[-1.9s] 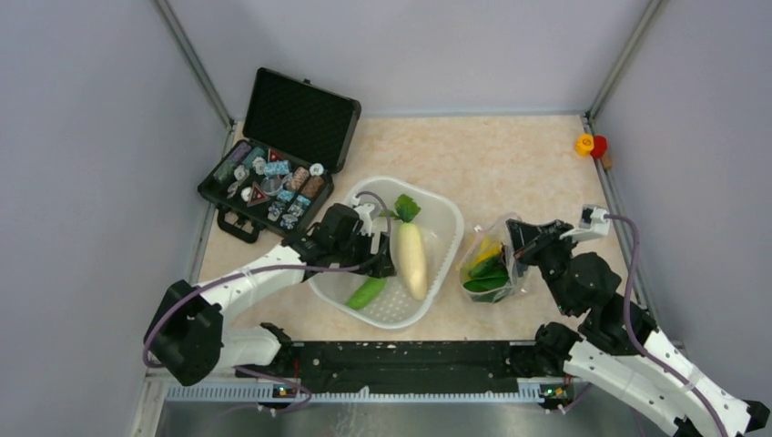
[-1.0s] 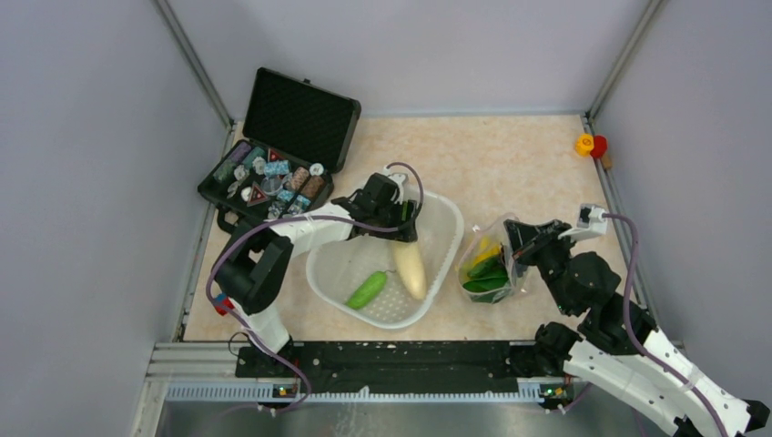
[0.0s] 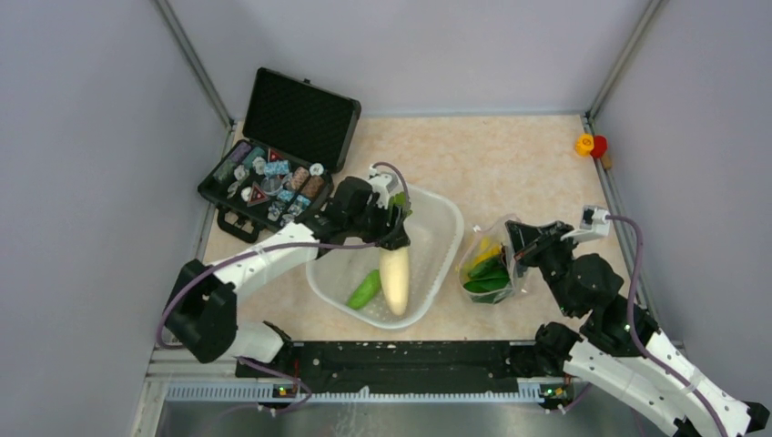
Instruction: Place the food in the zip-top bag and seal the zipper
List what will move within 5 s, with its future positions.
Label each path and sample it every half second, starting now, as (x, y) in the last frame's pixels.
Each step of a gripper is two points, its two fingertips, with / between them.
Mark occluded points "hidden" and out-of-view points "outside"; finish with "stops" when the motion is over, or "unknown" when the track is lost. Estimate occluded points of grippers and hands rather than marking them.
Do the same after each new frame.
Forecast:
white radish with green leaves: (396, 260) (381, 233) (383, 214) (417, 209) (454, 213) (480, 229) (487, 242) (491, 249) stops
robot's left gripper: (390, 235)/(408, 241) (374, 204)/(392, 215) (369, 182)/(387, 195) (407, 187)/(430, 200) (450, 189)/(479, 203) (469, 202)/(496, 217) (462, 205)/(490, 239) (466, 237)/(476, 269) (468, 247)/(473, 260) (476, 239)/(483, 251) (474, 238)/(487, 253)
robot's right gripper: (508, 220)/(508, 220) (500, 220)/(500, 220) (480, 216)/(480, 216) (471, 208)/(471, 208) (504, 207)/(504, 207) (516, 209)/(516, 209) (522, 210)/(522, 210) (522, 210)/(522, 210) (508, 209)/(508, 209) (488, 209)/(488, 209) (495, 212)/(495, 212)

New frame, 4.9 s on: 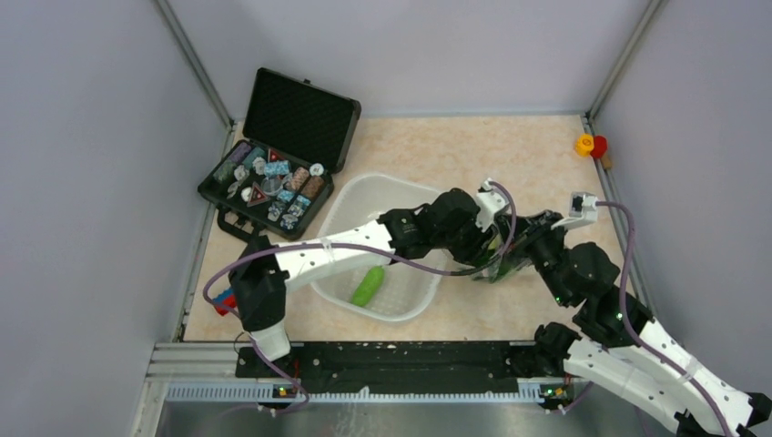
white radish with green leaves: (497, 246) (484, 255) (480, 249) (475, 243) (476, 247) (475, 250) (470, 250) (465, 250) (461, 250) (462, 252) (468, 253)
light green pepper: (368, 286) (364, 286) (357, 286) (349, 286) (349, 286) (349, 286) (349, 286) (349, 286) (349, 286) (350, 288) (355, 296)
white plastic basket: (381, 246) (375, 246) (370, 246) stops
clear zip-top bag with vegetables: (496, 247) (479, 259) (474, 250) (469, 240) (472, 244) (473, 246) (470, 249) (467, 252) (464, 255) (467, 255) (471, 254)
robot's left gripper: (474, 240)/(485, 253) (467, 210)/(489, 238) (461, 209)/(479, 236) (456, 187)/(477, 219) (453, 205)/(465, 221) (449, 222)/(462, 236) (437, 222)/(459, 245) (421, 196)/(449, 225) (355, 234)/(386, 250) (347, 274)/(377, 287) (356, 283)/(385, 293)
robot's right gripper: (494, 211)/(494, 211) (503, 210)/(503, 210) (493, 212)/(493, 212) (495, 192)/(495, 192) (490, 199)/(490, 199) (486, 203)/(486, 203) (488, 204)/(488, 204) (486, 213)/(486, 213) (472, 218)/(472, 218) (476, 218)/(476, 218) (485, 216)/(485, 216)

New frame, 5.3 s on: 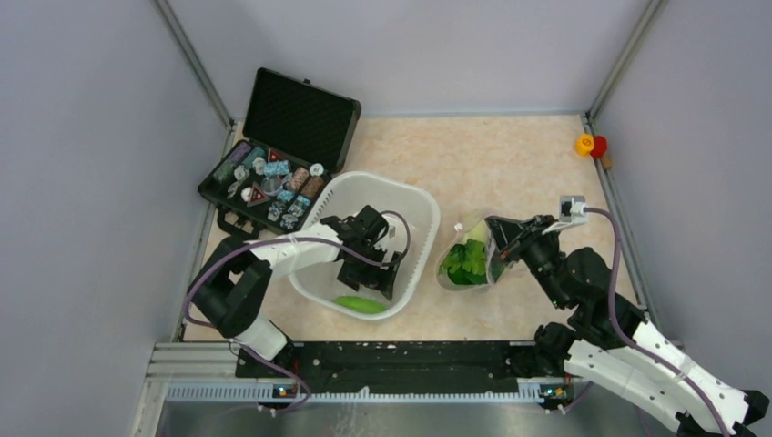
white radish with green leaves: (470, 252) (472, 251) (474, 250) (476, 249) (479, 250) (481, 251) (481, 251) (481, 251) (482, 251) (487, 247) (494, 244)
light green pepper: (359, 304) (358, 302) (358, 301) (357, 300) (374, 273) (394, 241) (401, 226) (403, 222) (405, 222) (414, 214) (415, 212)
white plastic basket: (364, 245) (364, 245) (364, 245) (364, 245) (385, 224) (409, 199) stops
clear zip-top bag with vegetables: (473, 254) (474, 253) (476, 253) (477, 252) (481, 253) (485, 255) (485, 255) (485, 255) (485, 254) (488, 250) (494, 247)
robot's left gripper: (360, 289)/(389, 297) (373, 285)/(376, 286) (378, 239)/(384, 241) (366, 271)/(390, 278) (401, 198)/(427, 204) (420, 169)/(444, 175) (382, 208)/(409, 221) (383, 223)/(409, 234) (389, 230)/(413, 239) (401, 190)/(426, 195) (405, 191)/(428, 196)
robot's right gripper: (488, 215)/(488, 215) (492, 215)/(492, 215) (496, 216)/(496, 216) (498, 217)/(498, 217) (508, 218)/(508, 218) (510, 218)/(510, 218) (508, 218)/(508, 218) (508, 218)/(508, 218) (510, 218)/(510, 218) (520, 214)/(520, 214) (531, 211)/(531, 211)

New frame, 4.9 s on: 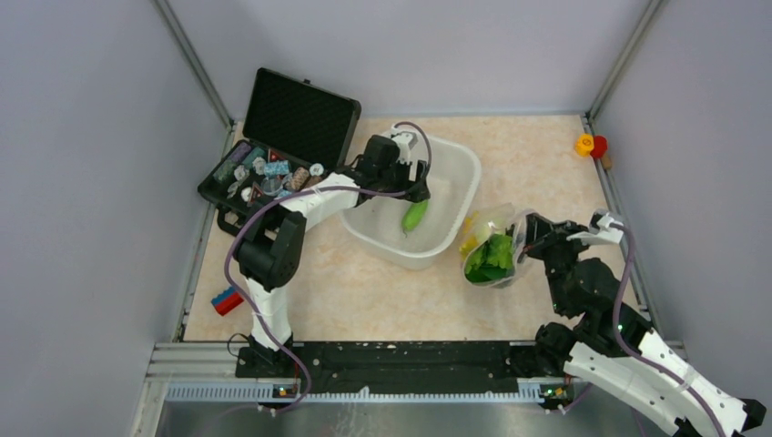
white radish with green leaves: (495, 244) (486, 248) (481, 251) (473, 254) (471, 257) (471, 257) (469, 255) (473, 250) (477, 245) (481, 245) (484, 241)
light green pepper: (415, 212) (411, 212) (404, 204) (407, 203) (431, 246) (443, 257) (456, 251) (465, 251) (472, 251) (477, 252) (485, 254)
clear zip-top bag with vegetables: (495, 246) (487, 251) (483, 253) (478, 256) (473, 258) (471, 257) (471, 254) (476, 250) (481, 246) stops
robot's left gripper: (404, 189)/(428, 195) (404, 211)/(421, 216) (398, 216)/(408, 219) (403, 200)/(412, 204) (431, 261)/(436, 270) (439, 257)/(447, 264) (461, 246)/(471, 248) (456, 244)/(482, 262) (459, 223)/(476, 242) (464, 244)/(477, 258) (480, 261)/(487, 272)
robot's right gripper: (530, 211)/(530, 211) (514, 210)/(514, 210) (504, 213)/(504, 213) (495, 216)/(495, 216) (478, 213)/(478, 213) (468, 213)/(468, 213) (465, 215)/(465, 215) (479, 208)/(479, 208) (489, 202)/(489, 202) stops

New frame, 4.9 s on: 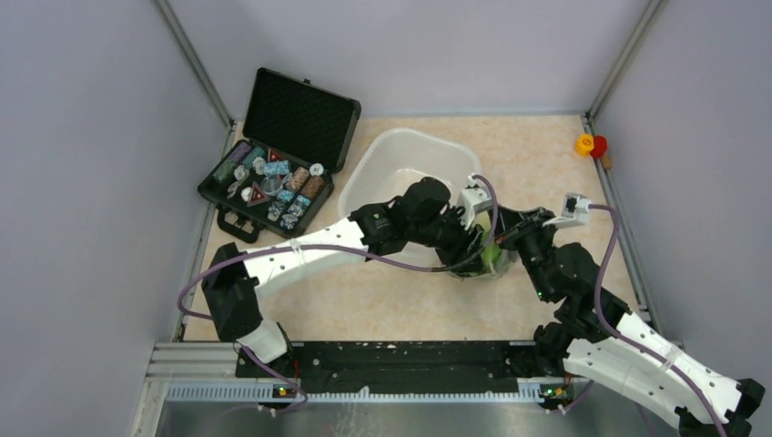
white radish with green leaves: (484, 241) (484, 241) (484, 240) (476, 245) (467, 249) (458, 254) (441, 263) stops
light green pepper: (485, 254) (482, 254) (480, 254) (472, 256) (465, 259) (457, 262) (445, 281) (442, 284) (430, 284) stops
white plastic basket: (410, 198) (410, 198) (410, 198) (407, 198) (404, 197) (402, 197) (396, 198) stops
clear zip-top bag with vegetables: (484, 244) (485, 243) (486, 243) (478, 246) (471, 249) (463, 253) (439, 266) stops
robot's left gripper: (478, 259)/(486, 270) (471, 253)/(489, 275) (460, 226)/(480, 257) (430, 249)/(447, 260) (451, 265)/(451, 265) (438, 237)/(438, 237) (418, 237)/(418, 237) (412, 235)/(412, 235) (419, 216)/(419, 216) (420, 219)/(420, 219) (432, 223)/(432, 223)
robot's right gripper: (489, 203)/(489, 203) (492, 204)/(492, 204) (494, 202)/(494, 202) (491, 200)/(491, 200) (491, 200)/(491, 200) (469, 211)/(470, 211) (452, 232)/(465, 215) (478, 204)/(495, 198) (505, 173)/(522, 172) (465, 224)/(476, 200) (462, 235)/(461, 203)

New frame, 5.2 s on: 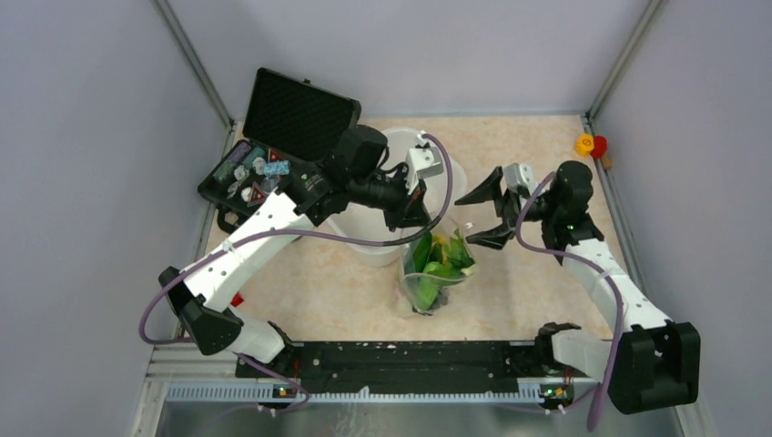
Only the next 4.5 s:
white radish with green leaves: (444, 266) (443, 264) (440, 261) (444, 255) (458, 249) (460, 251) (462, 255) (459, 257) (458, 259) (431, 277)
light green pepper: (429, 285) (428, 284) (424, 284) (423, 276) (427, 264) (426, 262) (427, 261) (427, 263) (429, 264) (403, 281)
clear zip-top bag with vegetables: (434, 264) (433, 264) (430, 262) (436, 254) (451, 244) (452, 244) (453, 248) (450, 251) (448, 252) (422, 269)
robot's left gripper: (432, 223)/(432, 223) (432, 221)/(432, 221) (431, 218)/(431, 218) (407, 190)/(425, 218) (407, 186)/(423, 218) (442, 198)/(456, 211) (454, 225)/(462, 236) (452, 253)/(455, 259) (440, 265)/(448, 277) (431, 223)/(452, 256)
robot's right gripper: (460, 238)/(455, 205) (458, 236)/(453, 217) (456, 226)/(456, 226) (466, 215)/(466, 215) (472, 210)/(472, 210) (474, 215)/(474, 215) (477, 216)/(477, 216) (478, 213)/(478, 213) stops

